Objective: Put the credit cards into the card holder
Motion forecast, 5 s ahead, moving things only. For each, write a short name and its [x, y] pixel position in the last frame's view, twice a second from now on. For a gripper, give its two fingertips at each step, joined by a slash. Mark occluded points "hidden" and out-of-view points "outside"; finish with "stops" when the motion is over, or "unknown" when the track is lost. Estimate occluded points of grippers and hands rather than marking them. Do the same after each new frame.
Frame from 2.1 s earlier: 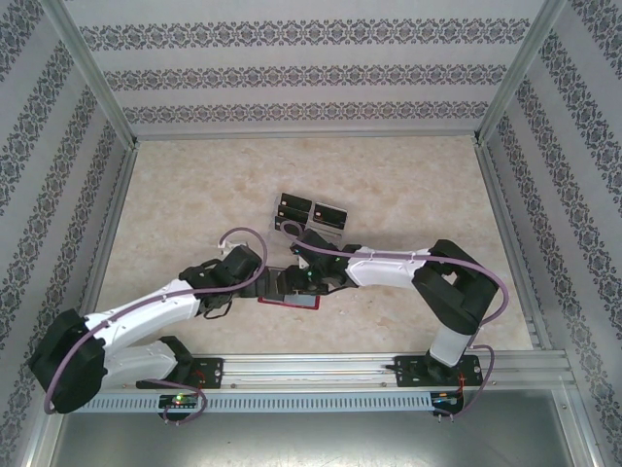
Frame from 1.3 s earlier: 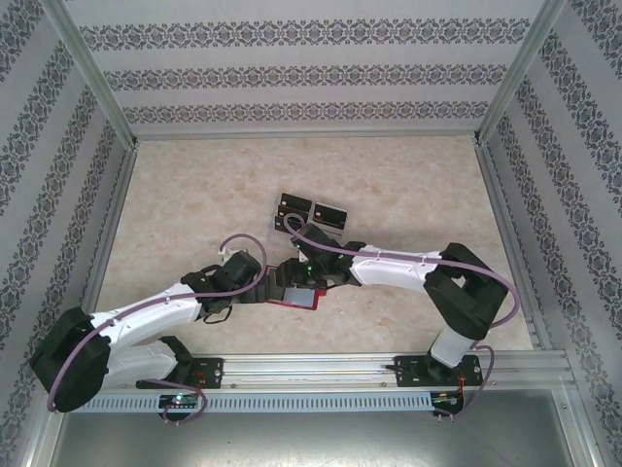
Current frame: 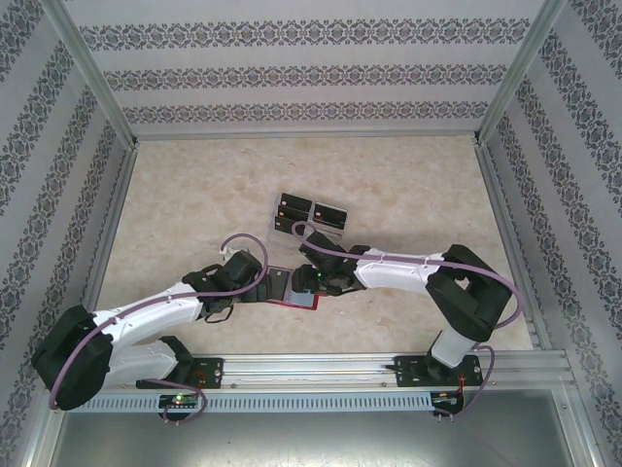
black credit card: hidden hidden hidden hidden hidden [321, 253] [321, 253] [321, 253] [321, 252] [313, 245] [305, 238]
robot's left gripper: [229, 284]/[264, 284] [230, 284]/[264, 284] [229, 283]/[263, 283] [214, 277]/[249, 273] [210, 282]/[245, 279] [229, 275]/[264, 276] stops
robot's right gripper: [298, 286]/[314, 287] [291, 286]/[307, 287] [280, 280]/[295, 282] [258, 273]/[274, 274] [268, 250]/[283, 252] [314, 239]/[328, 233] [315, 246]/[323, 239] [319, 244]/[324, 238] [323, 240]/[324, 239] [321, 237]/[321, 236] [306, 221]/[307, 221]

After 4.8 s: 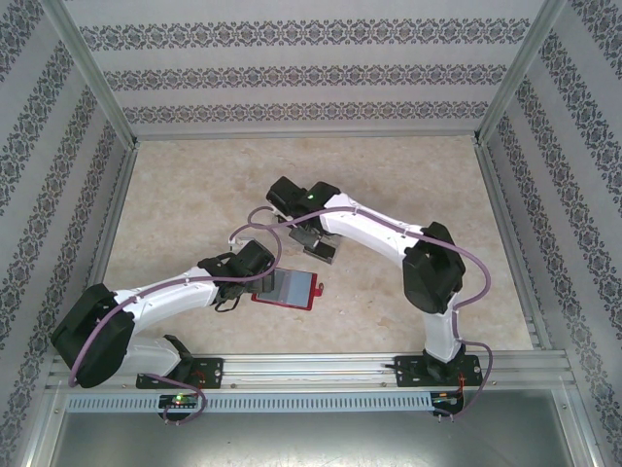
black credit card: [305, 238] hidden hidden [326, 294] [335, 286] [323, 277] [317, 284] [314, 290] [313, 291] [312, 291] [309, 287]
robot's left gripper: [230, 274]/[265, 276] [229, 271]/[264, 273] [227, 272]/[262, 275] [227, 273]/[262, 276] [218, 278]/[253, 280] [229, 273]/[264, 275] [246, 277]/[279, 284] [243, 281]/[277, 287] [236, 283]/[271, 288] [236, 282]/[270, 286] [232, 288]/[266, 290]
robot's right gripper: [315, 229]/[315, 229] [311, 229]/[311, 229] [306, 286]/[307, 286] [327, 289]/[328, 289] [341, 281]/[341, 281] [330, 275]/[331, 275] [319, 285]/[319, 285] [321, 288]/[321, 288] [321, 289]/[322, 289] [321, 288]/[321, 288] [319, 283]/[320, 283]

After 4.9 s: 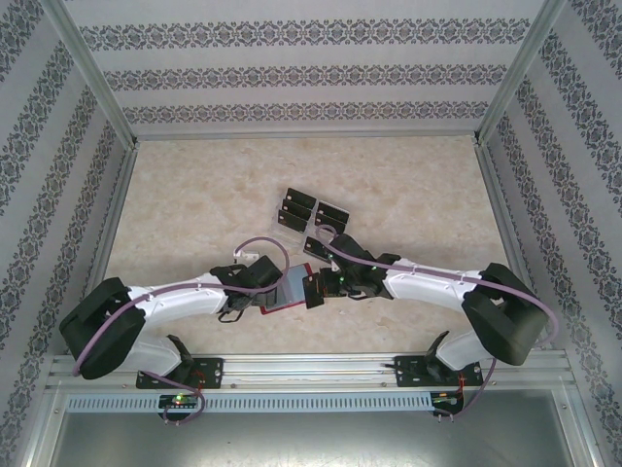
black credit card: [313, 290] [294, 274] [293, 278] [292, 281] [291, 284] [291, 287] [291, 288] [289, 290] [283, 292] [279, 293] [277, 295]
robot's left gripper: [231, 288]/[266, 290] [231, 289]/[265, 291] [229, 290]/[264, 292] [229, 290]/[264, 292] [229, 290]/[264, 292] [229, 290]/[264, 292] [229, 290]/[264, 292] [230, 290]/[264, 292] [230, 290]/[264, 291] [228, 290]/[263, 291] [212, 295]/[248, 295]
robot's right gripper: [321, 287]/[321, 287] [299, 271]/[299, 271] [294, 272]/[294, 272] [296, 277]/[297, 277] [298, 279]/[298, 279] [297, 281]/[297, 281] [301, 286]/[301, 286] [298, 287]/[298, 287] [293, 289]/[293, 289] [287, 292]/[288, 292] [287, 292]/[288, 292]

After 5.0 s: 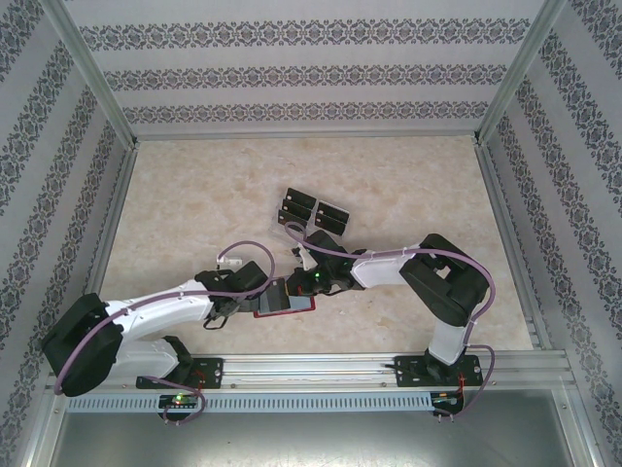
robot's left gripper: [212, 294]/[248, 295] [212, 299]/[247, 300] [213, 299]/[248, 300] [213, 299]/[248, 300] [213, 299]/[248, 300] [214, 299]/[249, 300] [214, 299]/[249, 300] [212, 299]/[247, 298] [222, 286]/[257, 288] [227, 289]/[262, 291] [229, 292]/[263, 294]
robot's right gripper: [287, 292]/[288, 292] [286, 293]/[286, 293] [276, 296]/[283, 296] [285, 289]/[285, 289] [285, 297]/[285, 297] [283, 304]/[283, 304] [281, 305]/[282, 305] [286, 287]/[299, 284] [299, 298]/[312, 295] stops

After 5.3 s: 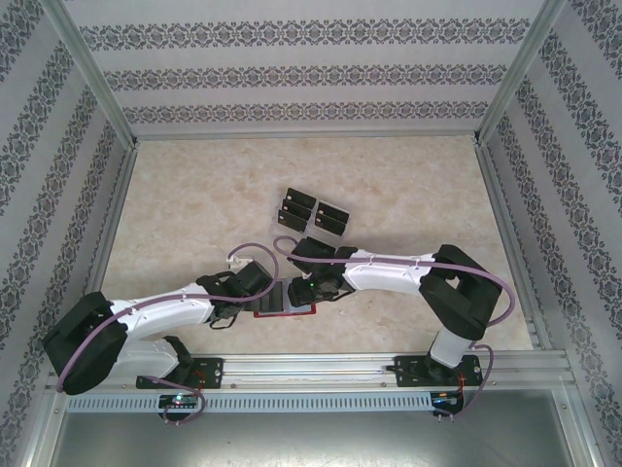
robot's left gripper: [229, 292]/[264, 294] [230, 293]/[264, 294] [229, 293]/[264, 294] [222, 291]/[257, 290] [216, 298]/[251, 297] [218, 297]/[253, 296] [220, 297]/[255, 295] [213, 295]/[248, 291] [209, 301]/[244, 294] [205, 303]/[240, 295] [195, 304]/[230, 295]
robot's right gripper: [296, 299]/[310, 296] [288, 301]/[302, 298] [278, 304]/[292, 302] [272, 301]/[286, 299] [281, 299]/[295, 297] [283, 300]/[299, 297] [269, 301]/[285, 300] [267, 300]/[282, 299] [261, 296]/[276, 295] [252, 290]/[268, 289] [235, 279]/[251, 277]

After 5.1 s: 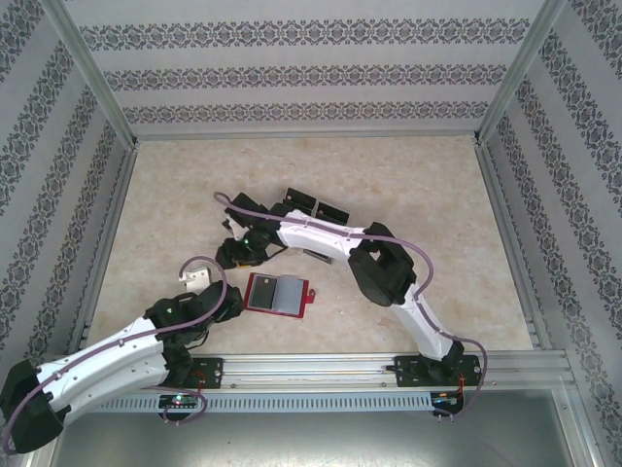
robot's left gripper: [198, 305]/[233, 296] [200, 306]/[236, 298] [206, 302]/[241, 295] [207, 301]/[242, 294] [210, 300]/[245, 293] [210, 300]/[245, 293] [213, 302]/[247, 296] [213, 301]/[248, 295] [216, 304]/[250, 298] [216, 306]/[250, 303] [217, 311]/[249, 308]
robot's right gripper: [223, 268]/[238, 267] [239, 258]/[256, 256] [284, 294]/[302, 292] [285, 296]/[303, 294] [275, 294]/[293, 293] [272, 294]/[290, 292] [282, 297]/[300, 295] [273, 299]/[290, 298] [263, 295]/[280, 295] [263, 299]/[281, 298] [256, 293]/[273, 292]

